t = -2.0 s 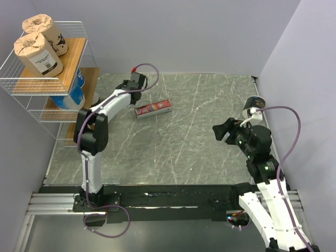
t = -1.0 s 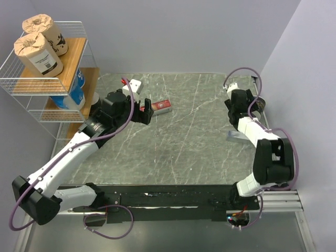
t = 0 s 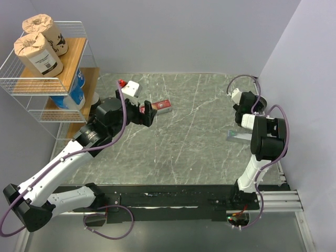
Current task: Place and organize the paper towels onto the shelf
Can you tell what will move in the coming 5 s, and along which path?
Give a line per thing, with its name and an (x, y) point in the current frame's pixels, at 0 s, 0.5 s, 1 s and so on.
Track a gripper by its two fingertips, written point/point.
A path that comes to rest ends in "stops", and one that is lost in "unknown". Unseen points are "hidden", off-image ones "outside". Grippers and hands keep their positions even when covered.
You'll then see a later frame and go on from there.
black-wrapped paper roll: (256, 107) (258, 105) (259, 102) (222, 99) (182, 116) (168, 141) (168, 142) (169, 142) (169, 142) (169, 142) (164, 141)
robot's left gripper: (138, 103)/(156, 110) (139, 103)/(156, 110) (138, 102)/(156, 110) (129, 100)/(148, 106) (117, 97)/(138, 100) (116, 97)/(137, 100) (131, 100)/(151, 107) (165, 116)/(182, 125) (174, 134)/(188, 142) (172, 137)/(186, 144) (170, 138)/(182, 145)
robot's right gripper: (253, 111)/(263, 102) (257, 105)/(264, 99) (259, 102)/(264, 99) (223, 87)/(229, 84) (181, 123)/(186, 119) (172, 138)/(177, 136) (174, 135)/(186, 131) (208, 136)/(221, 136) (212, 139)/(229, 140) (214, 138)/(232, 140) (214, 138)/(232, 139)

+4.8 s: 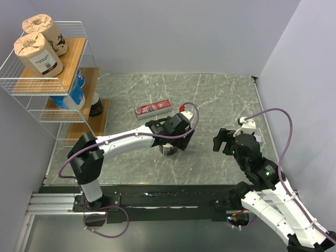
black-wrapped paper roll: (169, 142) (160, 139) (146, 135) (116, 122) (100, 117) hidden (92, 119) hidden hidden hidden hidden
robot's left gripper: (171, 137)/(185, 145) (169, 138)/(178, 143) (149, 129)/(154, 131) (116, 116)/(121, 117) (106, 116)/(111, 117) (95, 115)/(104, 117) (106, 108)/(118, 111) (105, 115)/(114, 118) (95, 122)/(104, 125) (114, 113)/(126, 116) (125, 104)/(143, 110)

